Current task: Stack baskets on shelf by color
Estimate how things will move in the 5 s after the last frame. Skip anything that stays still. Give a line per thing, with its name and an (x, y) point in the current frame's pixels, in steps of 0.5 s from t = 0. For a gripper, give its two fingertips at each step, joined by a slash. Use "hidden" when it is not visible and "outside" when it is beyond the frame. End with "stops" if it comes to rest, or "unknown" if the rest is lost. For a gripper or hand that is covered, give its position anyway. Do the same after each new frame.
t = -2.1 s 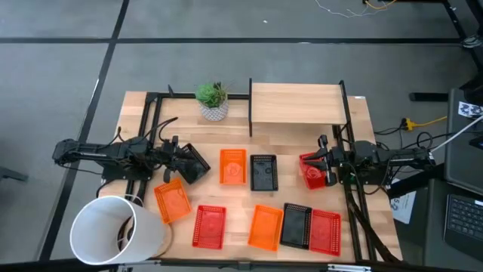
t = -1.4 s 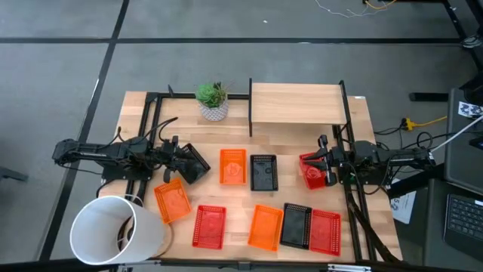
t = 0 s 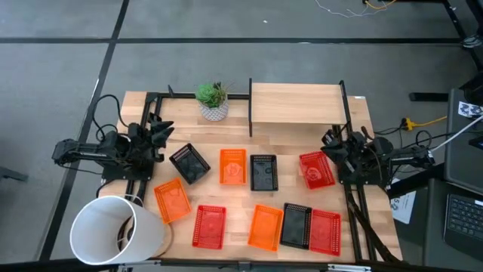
robot's left gripper: (173, 122)/(174, 127) (180, 123)/(180, 127) (186, 121)/(187, 126) (190, 114)/(192, 118) (192, 116)/(193, 120) (197, 129)/(197, 134) (196, 129)/(195, 134) (195, 120)/(197, 129) (197, 124)/(198, 132) (214, 141)/(215, 150) (226, 156)/(225, 166)
robot's right gripper: (324, 151)/(323, 148) (327, 164)/(325, 162) (317, 157)/(316, 153) (312, 141)/(313, 138) (317, 162)/(317, 160) (312, 164)/(312, 162) (310, 164)/(312, 156) (310, 164)/(312, 155) (312, 171)/(313, 163) (316, 179)/(316, 170) (317, 179)/(317, 170)

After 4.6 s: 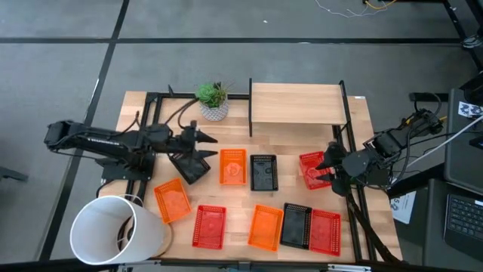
orange plastic basket: (233, 167) (233, 167) (233, 167) (233, 167) (231, 167) (230, 167) (232, 167) (249, 166) (264, 139) (267, 113) (268, 103)
robot's left gripper: (218, 141)/(218, 152) (226, 157)/(225, 168) (228, 173)/(227, 183) (229, 173)/(229, 183) (228, 179)/(227, 189) (229, 178)/(229, 187) (231, 181)/(231, 182) (248, 185)/(248, 185) (264, 156)/(264, 156) (272, 119)/(272, 119) (271, 119)/(271, 120)

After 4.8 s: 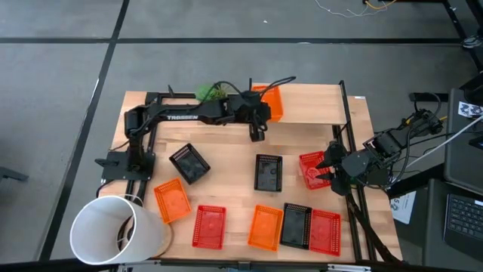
black plastic basket: (189, 163) (189, 163) (189, 163) (189, 163) (189, 163) (189, 163) (189, 163) (195, 160) (217, 150) stops
robot's left gripper: (270, 117)/(270, 117) (269, 117)/(270, 120) (269, 115)/(270, 118) (273, 113)/(273, 116) (273, 116)/(273, 119) (224, 139)/(226, 147) (193, 164)/(195, 172) (209, 158)/(212, 164) (238, 158)/(239, 165) (215, 144)/(217, 151) (222, 156)/(224, 163)

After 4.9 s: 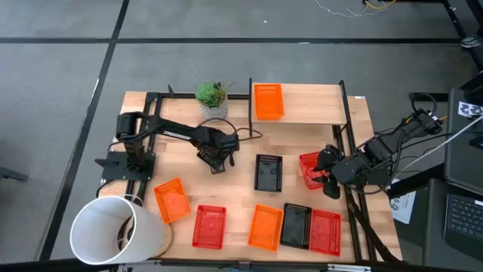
black plastic basket: (216, 150) (231, 160) (240, 167) stops
red plastic basket: (317, 170) (317, 170) (317, 170) (317, 170) (316, 168) (315, 164) (316, 152) (326, 119) (330, 103) (329, 99) (329, 99)
robot's left gripper: (219, 153)/(220, 160) (251, 167)/(253, 173) (249, 164)/(249, 171) (230, 148)/(233, 155) stops
robot's right gripper: (313, 180)/(313, 172) (312, 181)/(313, 172) (304, 186)/(304, 177) (321, 194)/(321, 185) (322, 192)/(323, 184) (317, 191)/(317, 191) (312, 172)/(312, 172) (324, 132)/(324, 132) (328, 125)/(328, 125) (329, 117)/(329, 117) (330, 119)/(330, 118)

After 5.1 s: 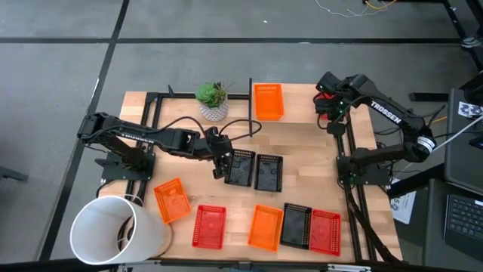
robot's right gripper: (330, 119)/(330, 118) (336, 120)/(337, 115) (340, 121)/(340, 115) (343, 119)/(344, 113) (341, 118)/(343, 113) (325, 133)/(328, 129) (329, 176)/(330, 173) (327, 210)/(327, 207) (324, 243)/(322, 239) (326, 221)/(327, 215) (326, 220)/(329, 213)

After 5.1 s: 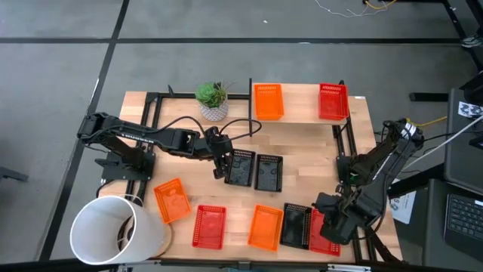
red plastic basket: (325, 232) (326, 230) (327, 223) (320, 209) (315, 148) (353, 79) (366, 66) (344, 74) (334, 76) (326, 88) (327, 83)
black plastic basket: (296, 226) (296, 226) (292, 224) (278, 218) stops
orange plastic basket: (266, 227) (266, 227) (261, 226) (243, 221) stops
robot's right gripper: (325, 219)/(329, 210) (329, 218)/(332, 210) (332, 208)/(333, 206) (338, 198)/(338, 198) (320, 131)/(320, 131) (381, 62)/(381, 62) (381, 59)/(381, 59) (366, 60)/(366, 60) (344, 60)/(344, 60) (331, 72)/(331, 72) (332, 69)/(332, 69)

